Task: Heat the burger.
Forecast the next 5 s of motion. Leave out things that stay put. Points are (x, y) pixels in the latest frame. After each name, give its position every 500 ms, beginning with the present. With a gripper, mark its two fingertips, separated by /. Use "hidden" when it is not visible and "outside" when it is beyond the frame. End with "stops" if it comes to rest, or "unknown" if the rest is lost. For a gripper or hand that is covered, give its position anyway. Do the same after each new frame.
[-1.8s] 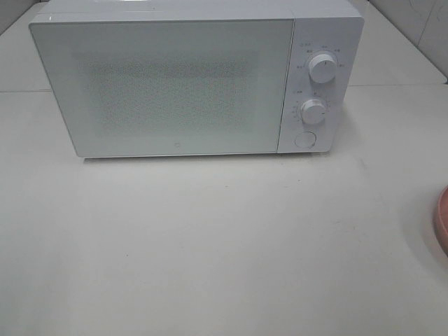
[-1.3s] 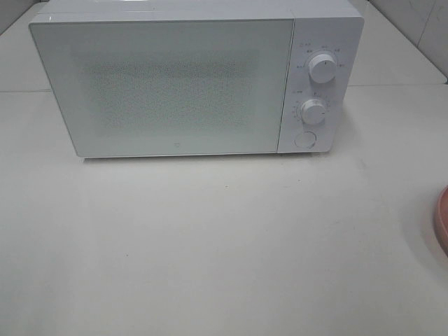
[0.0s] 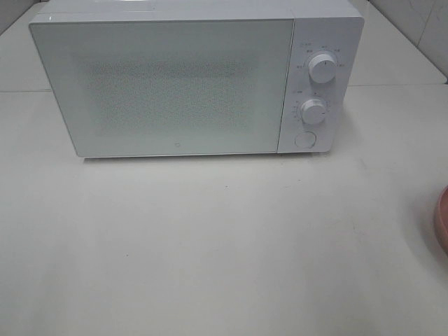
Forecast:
black robot gripper: outside (414, 85)/(417, 73) (405, 85)/(408, 74) (391, 99)/(394, 93) (359, 134)/(362, 131) (334, 160)/(335, 156) (317, 156)/(317, 152) (307, 144)/(307, 140) (302, 140)/(303, 136) (298, 141)/(299, 136) (296, 140)/(298, 136)

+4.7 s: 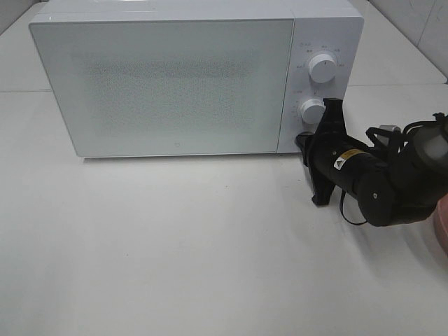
white microwave door: (170, 88) (170, 91) (139, 131) (122, 150) (115, 155) stops
black robot gripper: (297, 141)/(298, 136) (296, 140)/(298, 136) (296, 141)/(298, 136) (294, 144)/(295, 140) (290, 150)/(291, 146) (304, 166)/(305, 163) (325, 184)/(326, 178) (363, 204)/(361, 194) (412, 207)/(406, 178) (428, 217)/(421, 166) (433, 232)/(426, 183)

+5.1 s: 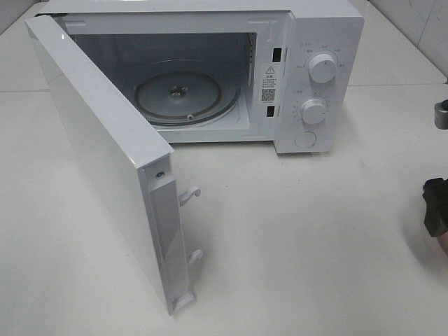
pink plate: (442, 220) (442, 220) (442, 220) hidden hidden hidden hidden hidden (436, 170) (412, 172) (376, 167)
burger: hidden hidden hidden hidden hidden hidden hidden hidden (444, 134) (428, 132) (386, 127)
black robot gripper: (434, 235)/(427, 186) (426, 244)/(422, 200) (408, 252)/(433, 220) (427, 249)/(440, 224) (442, 248)/(447, 229) (444, 253)/(447, 234) (447, 235)/(447, 219) (447, 213)/(447, 200) (435, 205)/(435, 192) (416, 203)/(416, 191) (391, 196)/(391, 183)

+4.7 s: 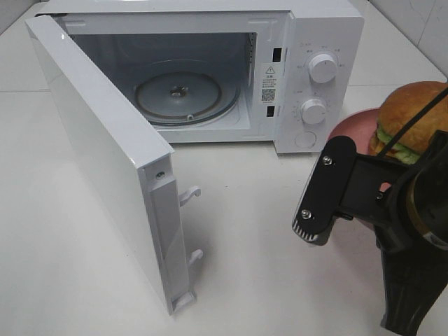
pink plate: (400, 172) (360, 164) (320, 156) (295, 149) (274, 143) (260, 146) (226, 136) (206, 125) (191, 117) (179, 110) (181, 103)
burger: (417, 131) (364, 125) (312, 118) (286, 111) (266, 104) (253, 111) (223, 103) (201, 94) (184, 89) (171, 85) (173, 80)
black robot gripper: (408, 203)/(408, 190) (380, 191)/(380, 178) (351, 179)/(352, 166) (336, 170)/(337, 157) (324, 162)/(325, 150) (311, 165)/(312, 153) (274, 154)/(275, 143) (245, 143)/(246, 132) (222, 134)/(223, 123) (203, 125)/(204, 115) (196, 119)/(197, 109)

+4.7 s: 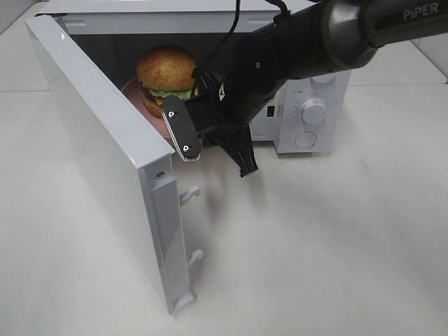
pink plate: (178, 106) (183, 102) (187, 98) (190, 102) stops
burger: (170, 83) (175, 78) (179, 74) (183, 78) stops
black robot gripper: (198, 120)/(199, 111) (195, 118)/(196, 107) (192, 115)/(192, 102) (199, 129)/(199, 103) (222, 152)/(217, 108) (247, 166)/(243, 111) (302, 172)/(303, 140) (366, 168)/(371, 132) outside outside outside

